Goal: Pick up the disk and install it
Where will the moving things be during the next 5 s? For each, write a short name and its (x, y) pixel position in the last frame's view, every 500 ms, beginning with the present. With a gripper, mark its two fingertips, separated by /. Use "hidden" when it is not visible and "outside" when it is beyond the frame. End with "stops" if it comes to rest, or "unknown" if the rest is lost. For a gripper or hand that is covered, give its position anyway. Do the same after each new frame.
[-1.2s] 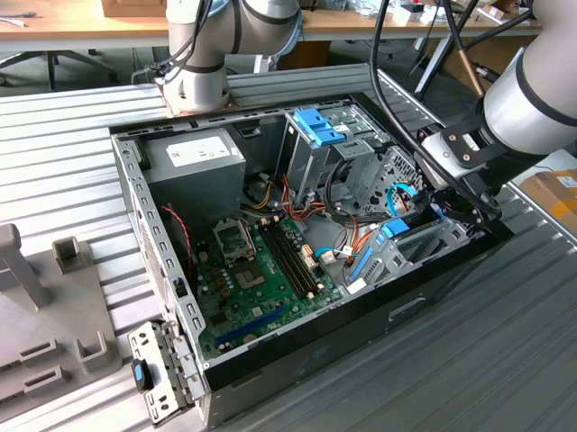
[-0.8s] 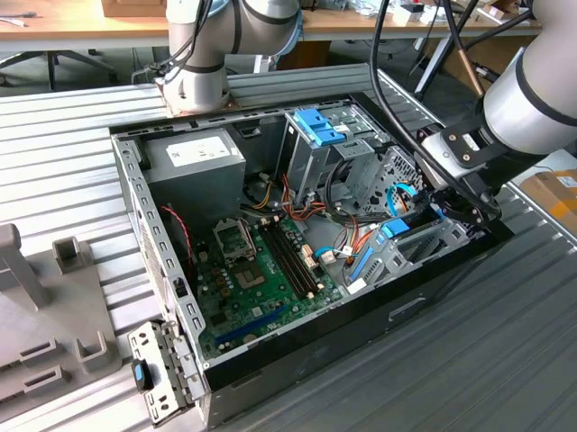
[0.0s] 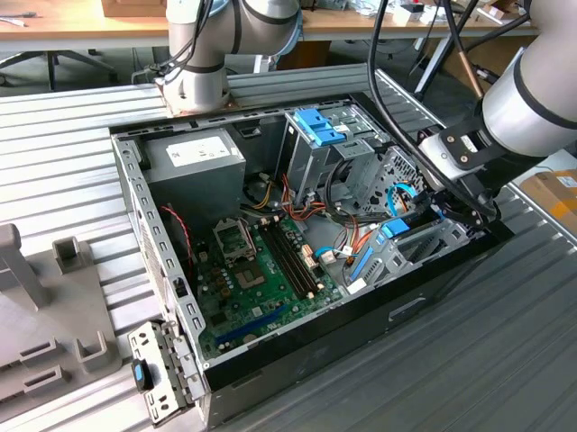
gripper: (422, 201)/(425, 205) (420, 203)/(423, 207) (420, 204)/(423, 208) (420, 206)/(422, 210) (419, 208)/(422, 212) (419, 209)/(421, 213) stops

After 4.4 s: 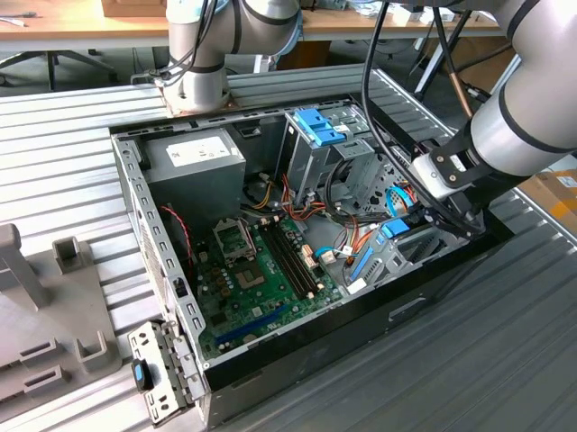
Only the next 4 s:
gripper: (417, 212)/(419, 216) (417, 212)/(419, 216) (415, 209)/(420, 218) (418, 205)/(424, 214) (427, 193)/(432, 202) (433, 184)/(439, 194) (440, 175)/(446, 184) (441, 173)/(447, 183) (444, 176)/(451, 185)

